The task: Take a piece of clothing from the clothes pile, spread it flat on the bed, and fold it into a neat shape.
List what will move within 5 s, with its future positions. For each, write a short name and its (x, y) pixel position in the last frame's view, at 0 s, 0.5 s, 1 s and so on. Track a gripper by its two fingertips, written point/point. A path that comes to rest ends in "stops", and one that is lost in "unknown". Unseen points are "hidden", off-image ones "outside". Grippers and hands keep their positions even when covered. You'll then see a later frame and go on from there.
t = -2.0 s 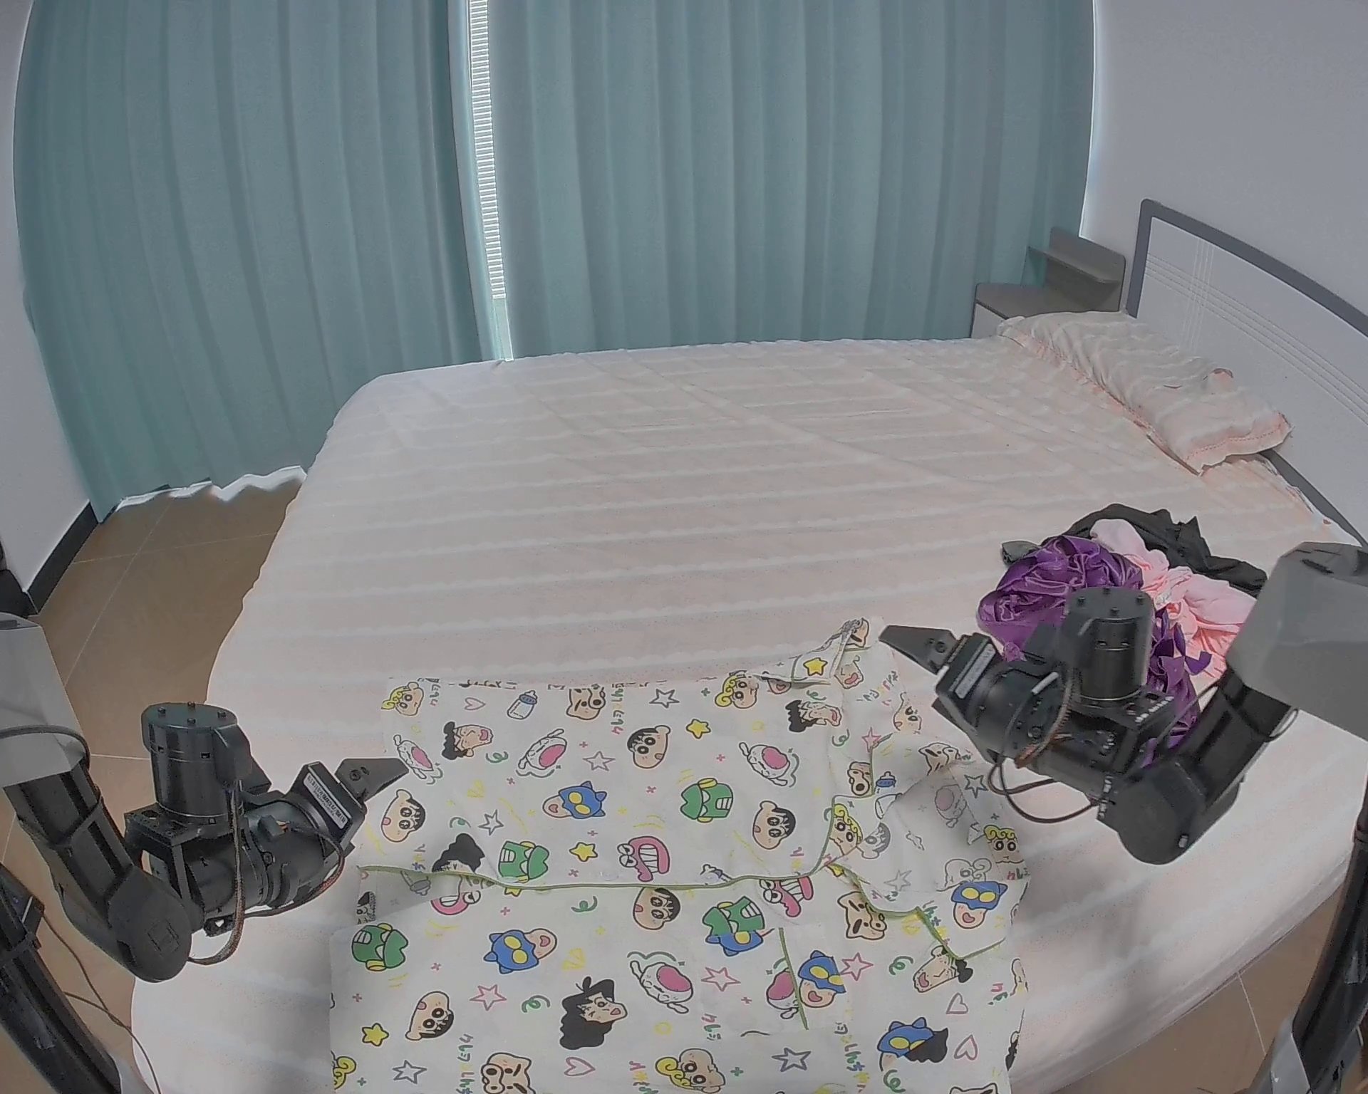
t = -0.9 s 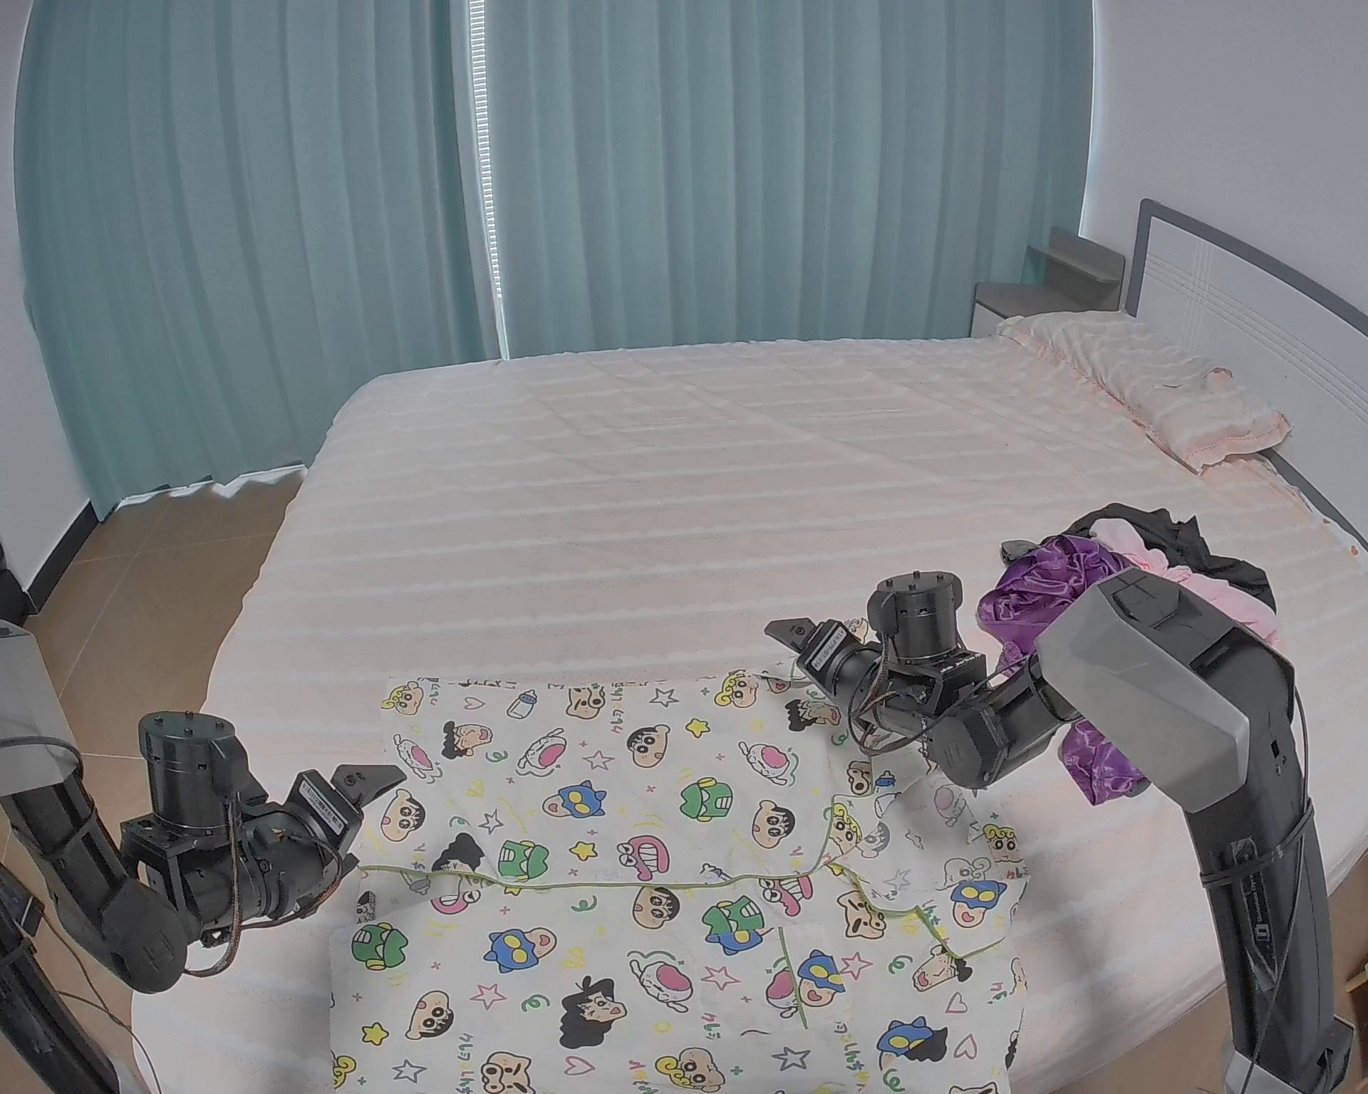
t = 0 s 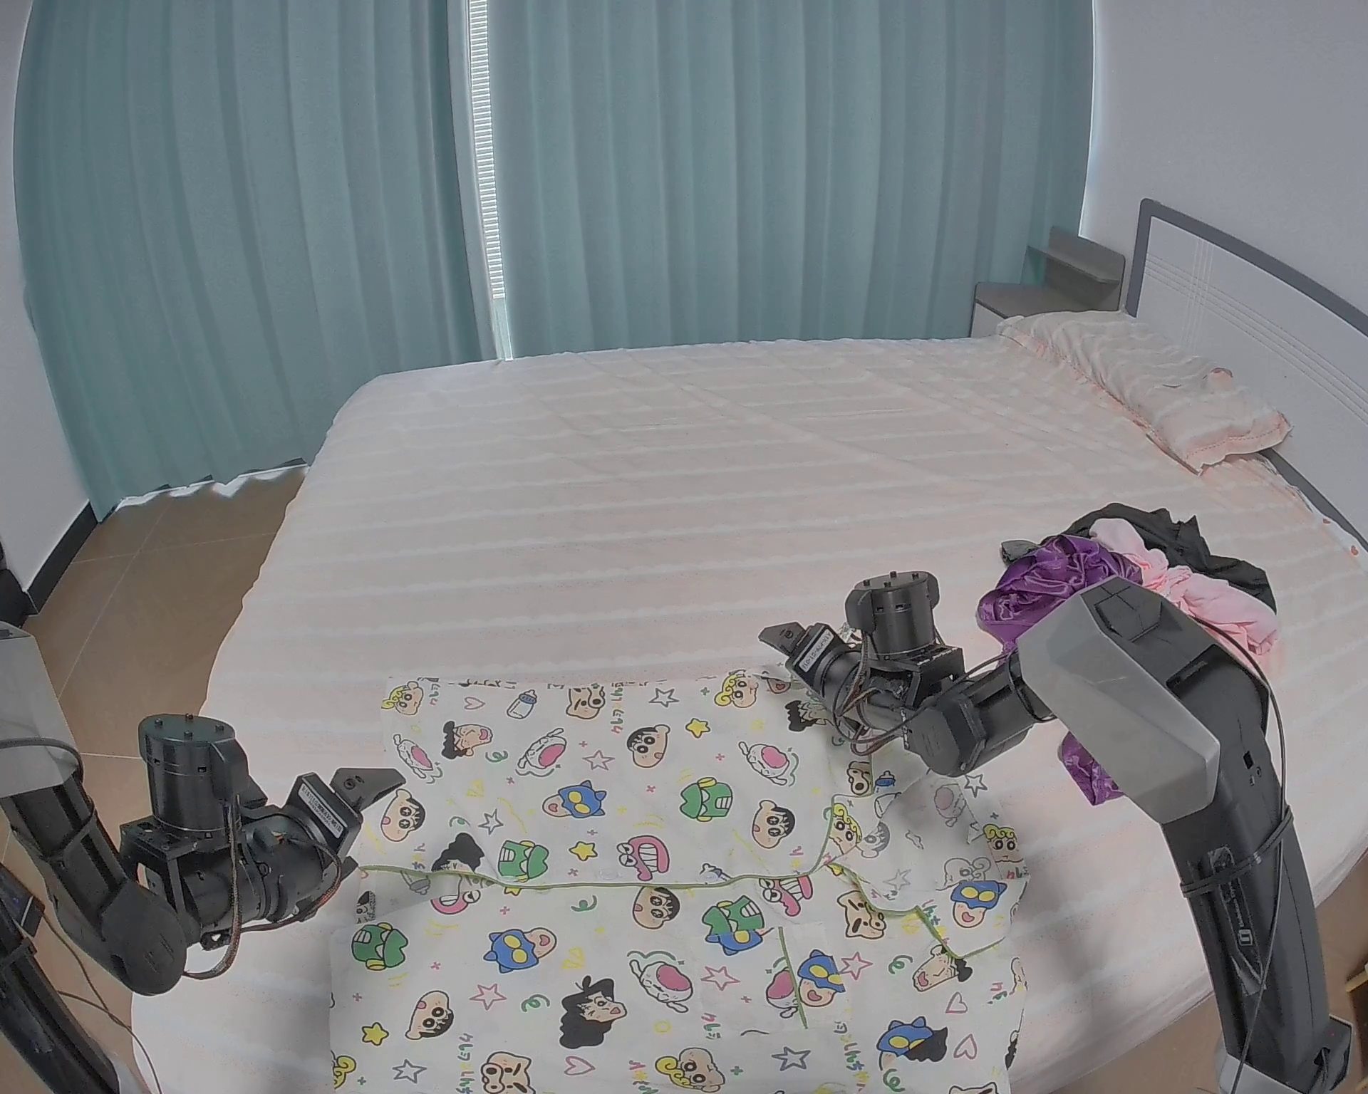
white cartoon-print pajama shirt: (690, 893) (690, 891) (690, 891) (690, 885) (690, 835) (690, 779) (690, 761) stops
robot's left gripper: (354, 861)/(399, 781) (353, 860)/(399, 781) (352, 860)/(397, 781) (352, 866)/(398, 787) (348, 899)/(399, 826) (338, 997)/(418, 958) (351, 967)/(434, 931) (367, 967)/(447, 926) (358, 969)/(436, 926) (370, 955)/(446, 907) (408, 936)/(412, 933)
robot's right gripper: (769, 636)/(827, 693) (773, 551)/(814, 622) (802, 528)/(836, 602) (845, 580)/(889, 654) (937, 683)/(993, 750) (1013, 823)/(1073, 865) (1006, 849)/(1074, 876) (979, 875)/(1051, 896) (960, 873)/(1033, 892) (953, 878)/(1026, 897) (952, 886)/(1026, 905)

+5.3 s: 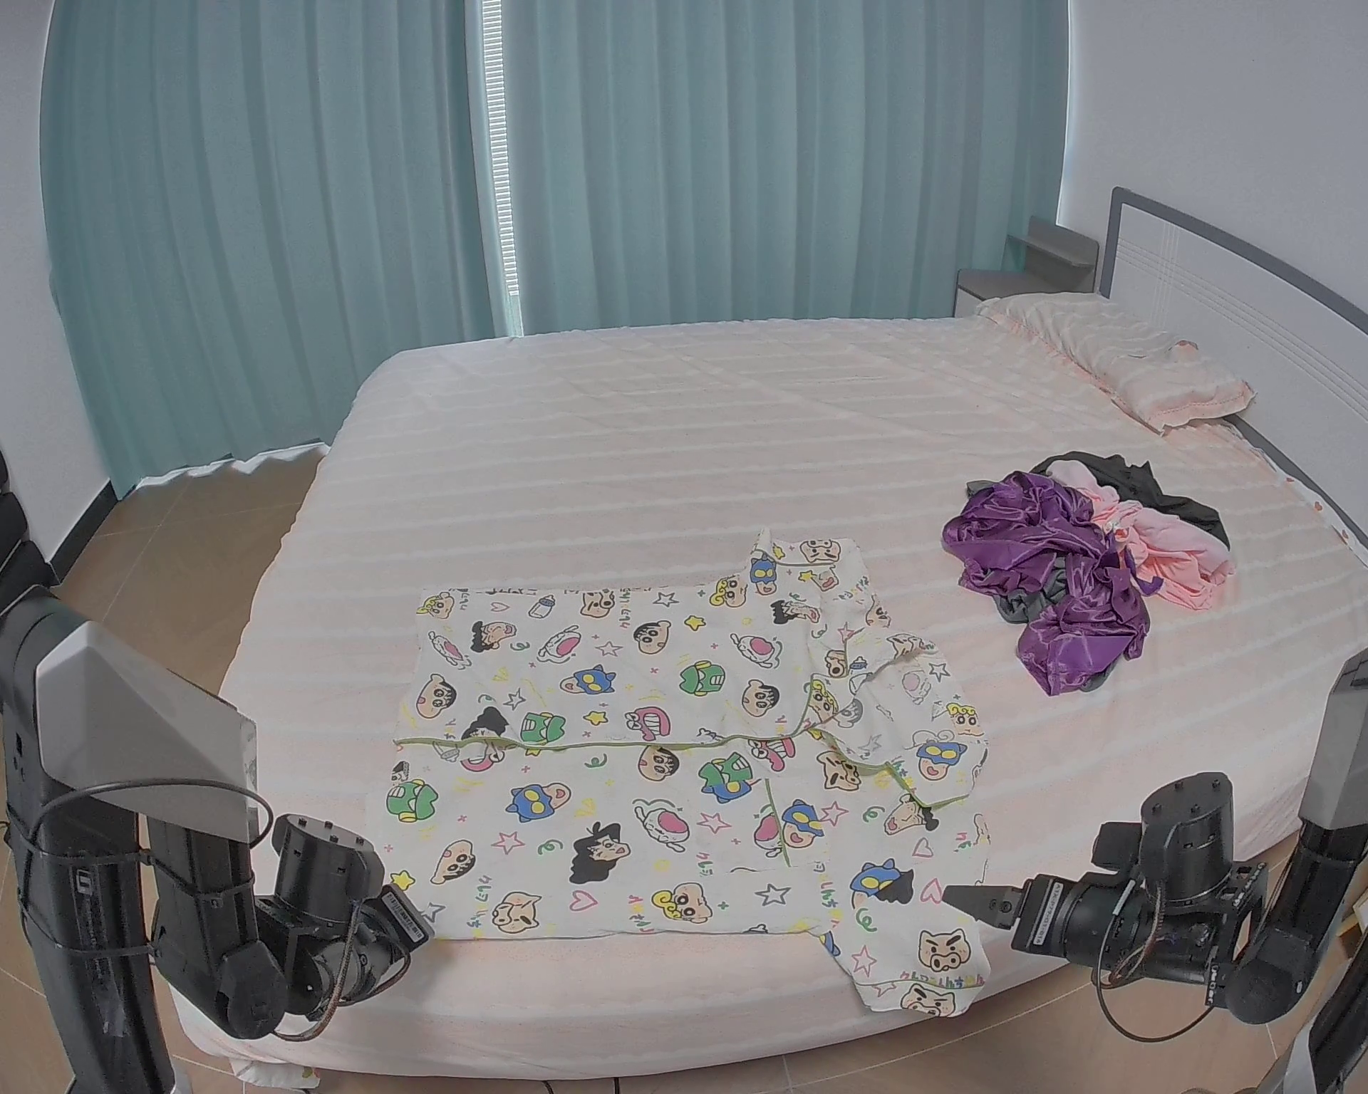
white cartoon-print pajama shirt: (688, 761) (690, 757) (691, 754) (692, 750) (696, 732) (697, 729) (697, 729) (697, 729) (697, 731) (697, 741) (696, 759)
robot's left gripper: (400, 921)/(404, 919) (404, 869)/(407, 866) (399, 850)/(403, 847) (398, 851)/(401, 848) (414, 797)/(417, 795) (429, 802)/(432, 800) (431, 807)/(434, 804) (430, 809)/(433, 806) (430, 811)/(433, 808) (420, 841)/(424, 839) (395, 903)/(399, 902)
robot's right gripper: (949, 893)/(1024, 911) (947, 890)/(1020, 904) (910, 901)/(979, 906) (954, 852)/(958, 852) (973, 764)/(980, 767) (966, 784)/(1029, 806) (971, 880)/(1028, 872) (940, 886)/(995, 869) (949, 890)/(968, 882) (983, 937)/(986, 935) (1008, 963)/(1011, 961)

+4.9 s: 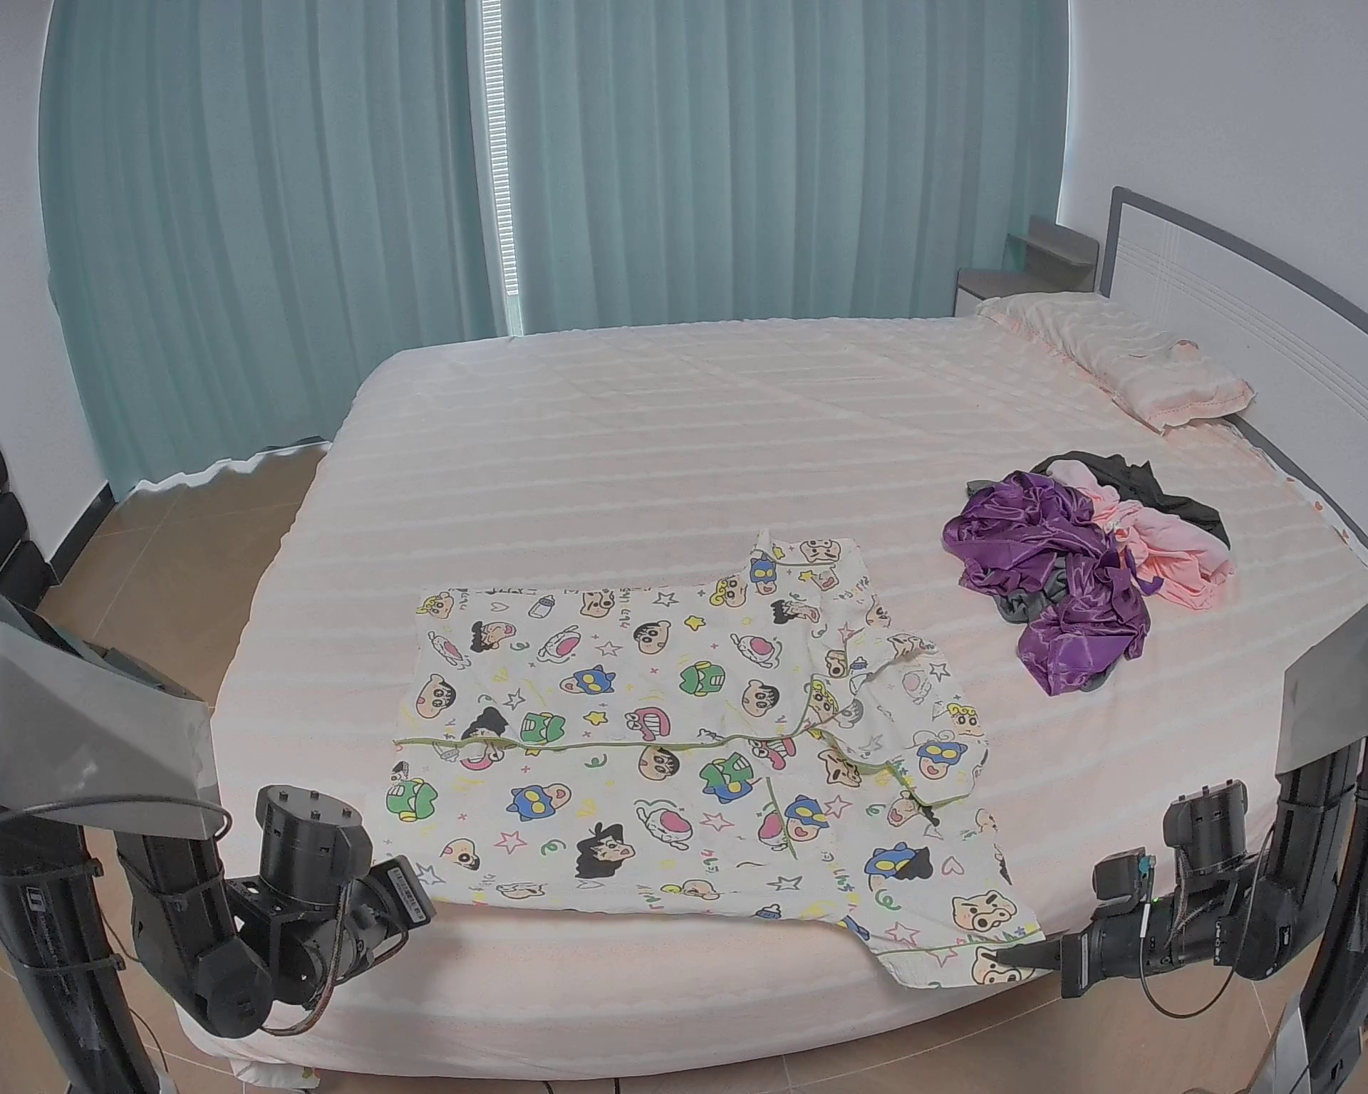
white cartoon-print pajama shirt: (697, 754) (695, 777) (693, 806) (694, 811) (696, 782) (695, 771) (692, 777) (686, 773) (686, 759) stops
robot's left gripper: (395, 886)/(399, 885) (397, 960)/(402, 960) (387, 1020)/(392, 1020) (398, 993)/(403, 993) (388, 848)/(393, 847) (381, 869)/(385, 867) (396, 873)/(400, 872) (404, 821)/(408, 819) (405, 795)/(409, 793) (425, 772)/(428, 769) (413, 782)/(454, 752)
robot's right gripper: (1002, 959)/(1005, 958) (1029, 968)/(1032, 966) (1046, 998)/(1049, 996) (1052, 985)/(1055, 982) (1053, 888)/(1056, 887) (1050, 867)/(1053, 865) (1020, 882)/(1023, 881) (992, 824)/(995, 825) (976, 768)/(979, 769) (965, 745)/(968, 746) (948, 733)/(971, 746)

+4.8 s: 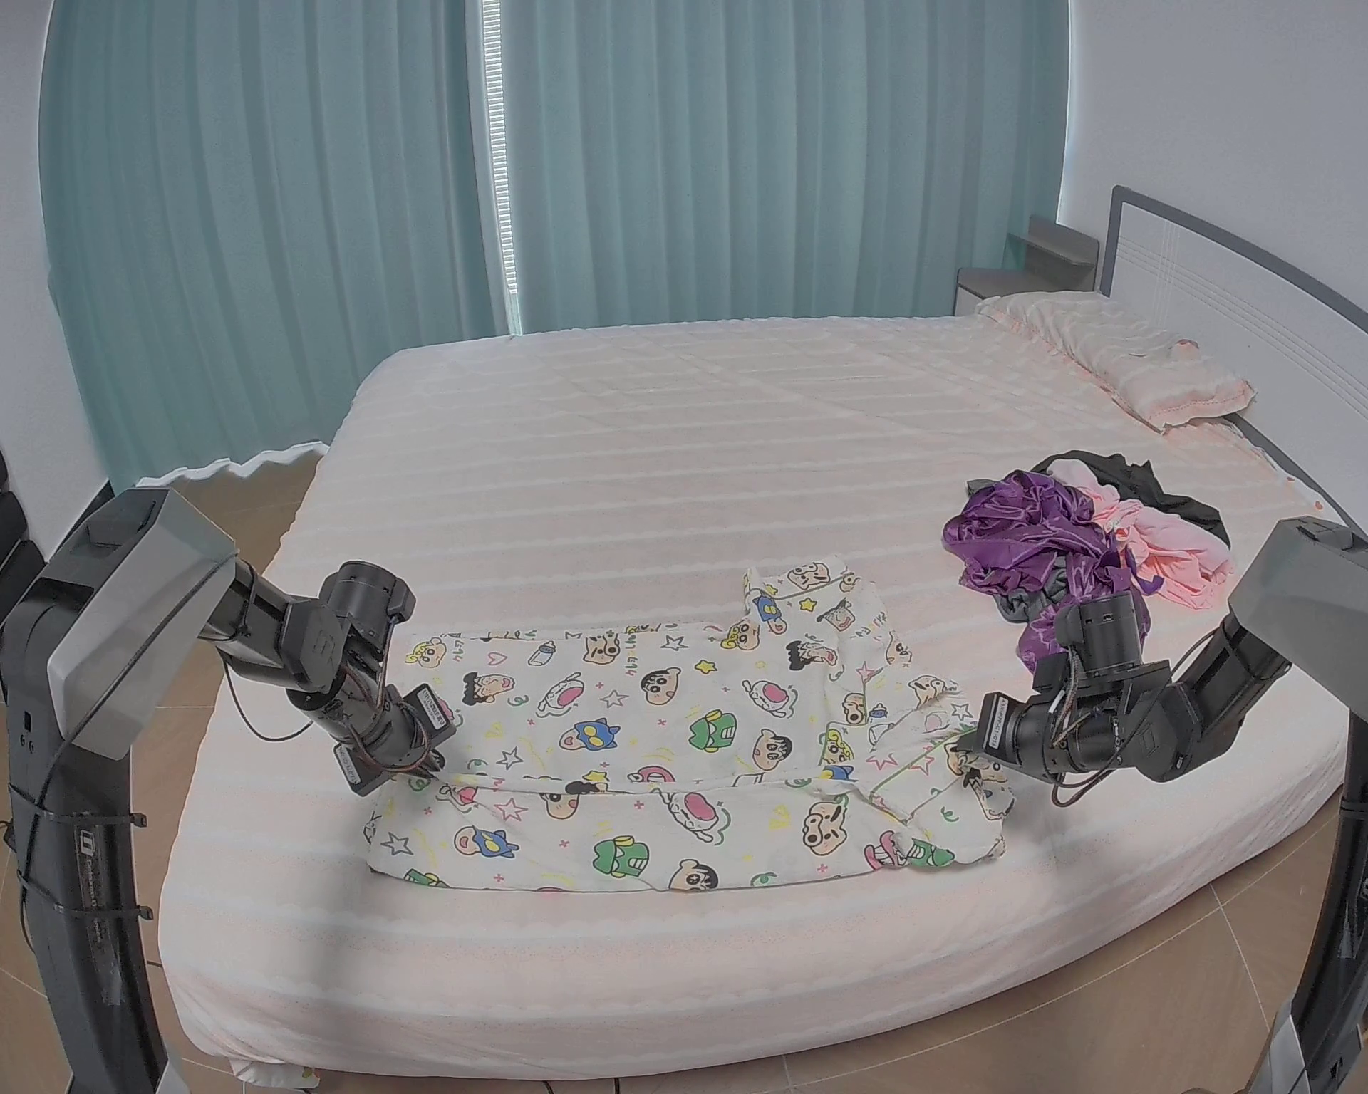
robot's left gripper: (430, 772)/(433, 769) (393, 791)/(464, 734) (356, 817)/(417, 738) (358, 846)/(401, 750) (372, 874)/(416, 780) (370, 879)/(413, 784) stops
robot's right gripper: (961, 742)/(964, 744) (940, 697)/(999, 753) (927, 666)/(975, 753) (904, 720)/(956, 800) (901, 736)/(951, 811) (926, 778)/(931, 785) (931, 762)/(933, 766) (930, 819)/(936, 824) (909, 792)/(976, 862) (829, 752)/(895, 826) (723, 776)/(806, 829)

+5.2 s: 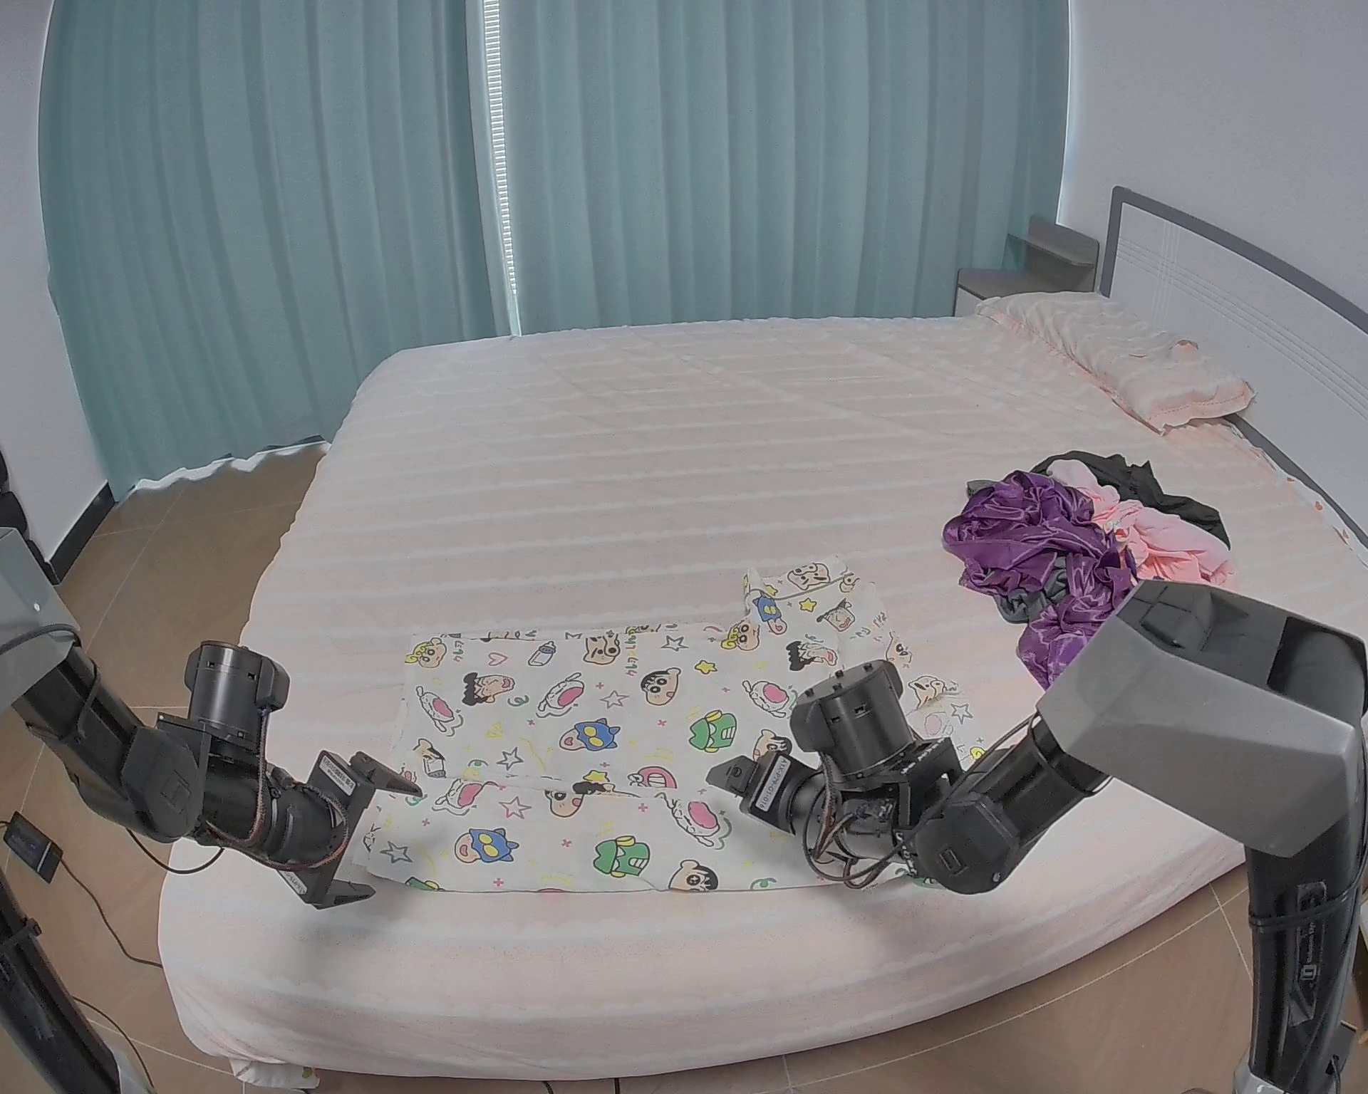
white cartoon-print pajama shirt: (686, 750) (686, 749) (686, 748) (686, 748) (686, 748) (686, 748) (686, 748) (686, 748) (686, 759) (686, 787) (686, 812)
robot's right gripper: (719, 772)/(805, 817) (715, 727)/(801, 771) (734, 759)/(821, 808) (827, 782)/(901, 843) (899, 775)/(958, 844) (912, 770)/(964, 836) (950, 825)/(952, 828) (949, 847)/(952, 850) (932, 799)/(989, 862) (960, 745)/(1011, 809) (966, 755)/(1017, 819)

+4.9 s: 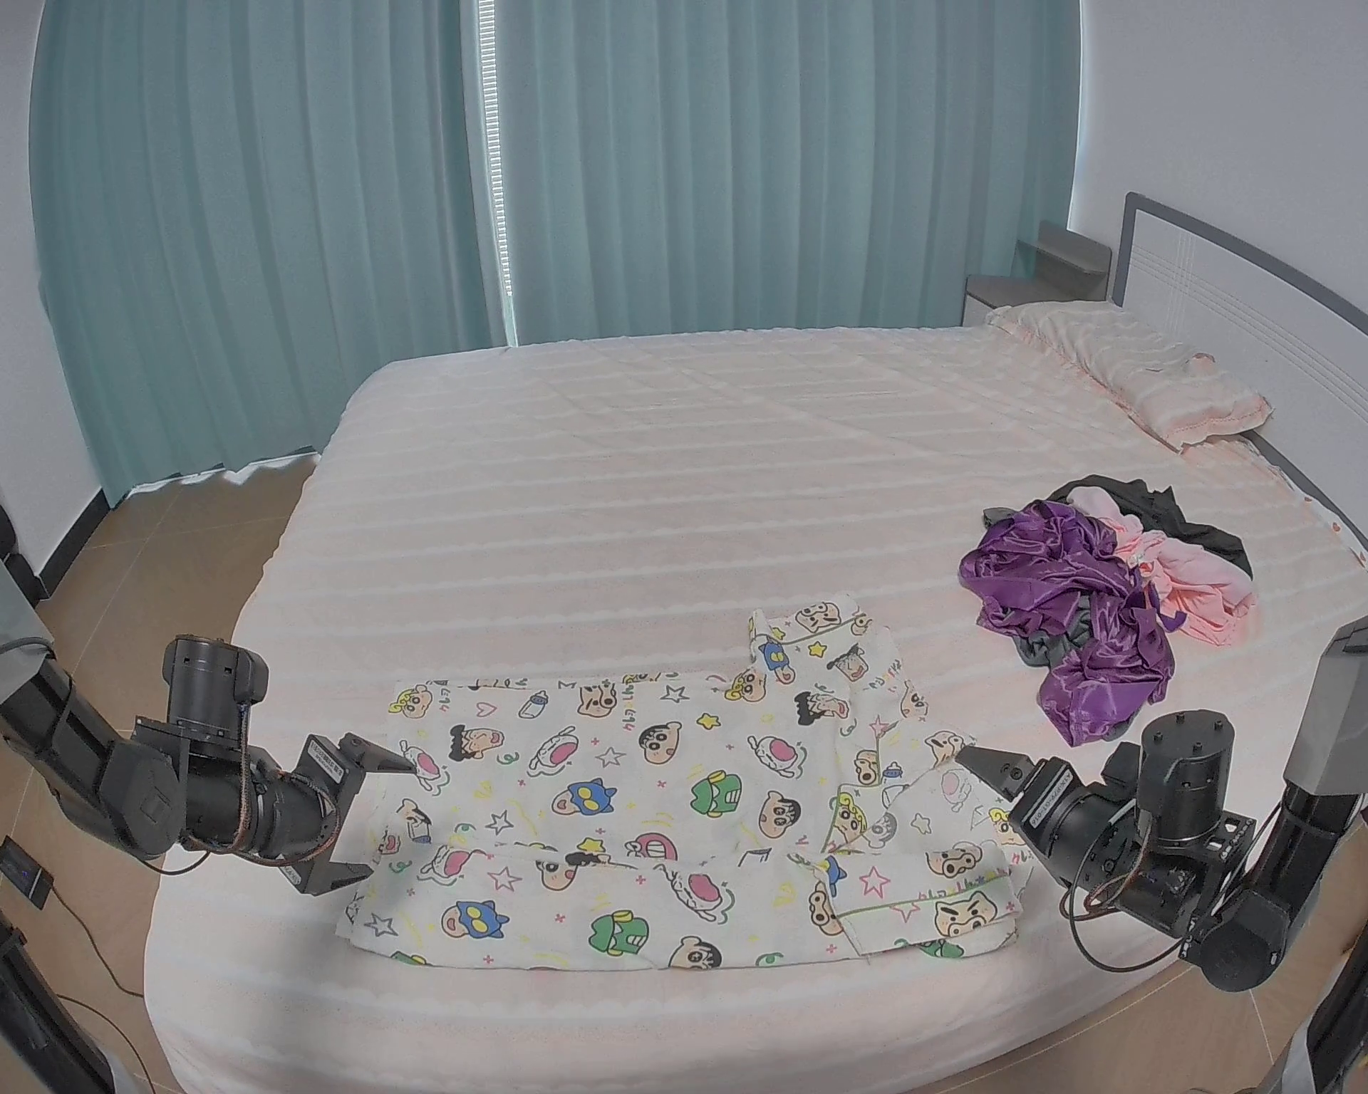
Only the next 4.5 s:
white cartoon-print pajama shirt: (686, 810) (685, 820) (685, 831) (684, 836) (685, 856) (686, 878) stops
robot's left gripper: (371, 867)/(411, 772) (372, 869)/(412, 773) (374, 870)/(414, 774) (376, 873)/(417, 778) (378, 863)/(416, 765) (373, 855)/(411, 758) (331, 730)/(389, 663) (359, 732)/(422, 708) (364, 752)/(426, 736) (395, 757)/(419, 750)
robot's right gripper: (965, 756)/(1016, 820) (967, 755)/(1017, 819) (966, 755)/(1017, 818) (966, 756)/(1016, 819) (964, 757)/(1015, 820) (964, 757)/(1015, 820) (964, 750)/(1016, 813) (947, 760)/(1004, 815) (934, 772)/(996, 822) (925, 759)/(989, 810)

